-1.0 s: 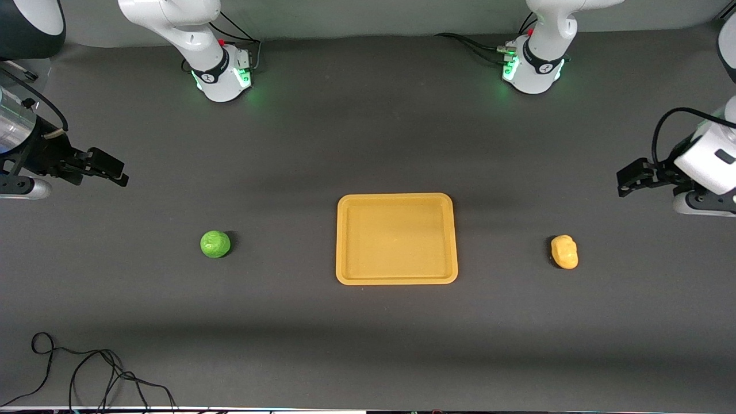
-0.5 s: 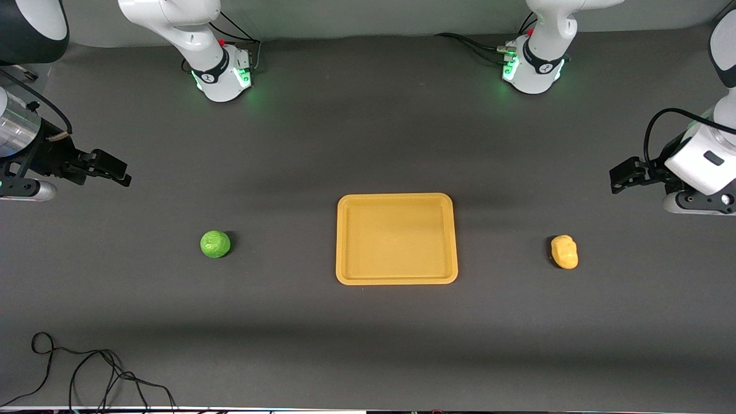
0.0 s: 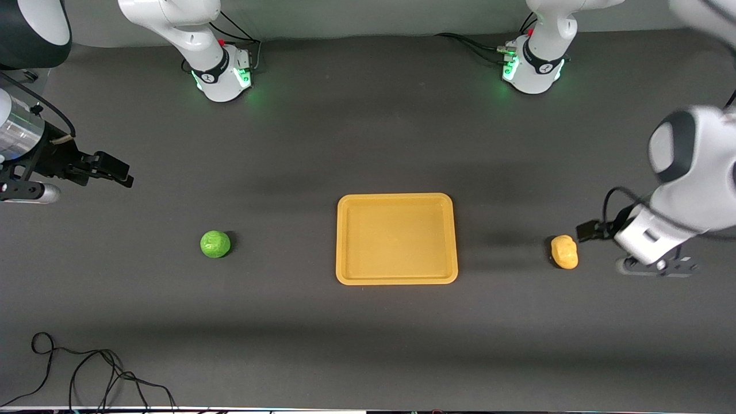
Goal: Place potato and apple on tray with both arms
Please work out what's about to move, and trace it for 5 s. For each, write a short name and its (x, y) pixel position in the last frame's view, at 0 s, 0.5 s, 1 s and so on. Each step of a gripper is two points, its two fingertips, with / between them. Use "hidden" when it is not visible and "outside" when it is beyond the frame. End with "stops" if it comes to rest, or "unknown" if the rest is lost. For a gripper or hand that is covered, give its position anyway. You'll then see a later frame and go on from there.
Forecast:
green apple: (215, 244) (215, 244) (215, 244) (215, 243) (216, 241) (216, 240) (235, 239) (283, 228) (343, 233) (368, 233) (377, 233)
yellow potato: (563, 252) (563, 252) (563, 252) (550, 247) (522, 235) (494, 224) hidden hidden (434, 230) stops
robot's left gripper: (582, 238)/(623, 239) (569, 253)/(604, 252) (550, 253)/(581, 252) (548, 254)/(572, 254) (554, 252)/(575, 251) (501, 234)/(525, 232) (429, 227)/(450, 225) (421, 232)/(445, 231) (436, 235)/(470, 235) (539, 231)/(582, 233) (625, 191)/(678, 192)
robot's right gripper: (89, 181)/(130, 183) (121, 212)/(158, 213) (182, 229)/(213, 229) (200, 239)/(228, 239) (205, 247)/(226, 246) (199, 238)/(224, 238) (223, 236)/(248, 238) (272, 224)/(297, 228) (332, 229)/(355, 235) (373, 225)/(395, 231) (362, 229)/(383, 235)

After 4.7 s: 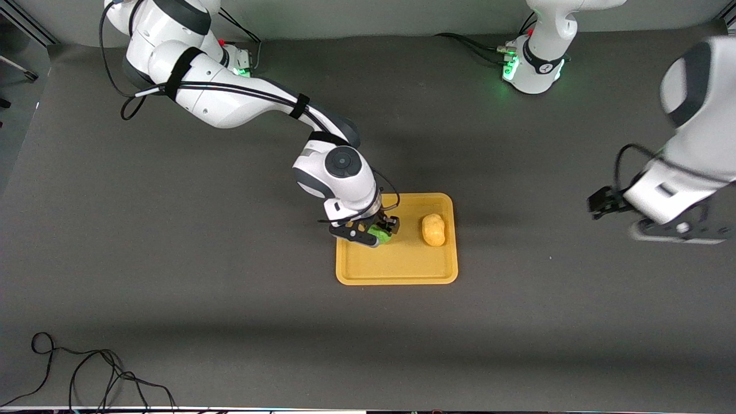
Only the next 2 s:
robot's left gripper: (596, 216)/(644, 217) (630, 191)/(683, 191) (629, 188)/(681, 190) (628, 188)/(679, 190) (622, 187)/(672, 189)
robot's right gripper: (368, 227)/(389, 233) (363, 229)/(383, 236) (353, 228)/(382, 238) (257, 234)/(295, 236) (144, 223)/(188, 222)

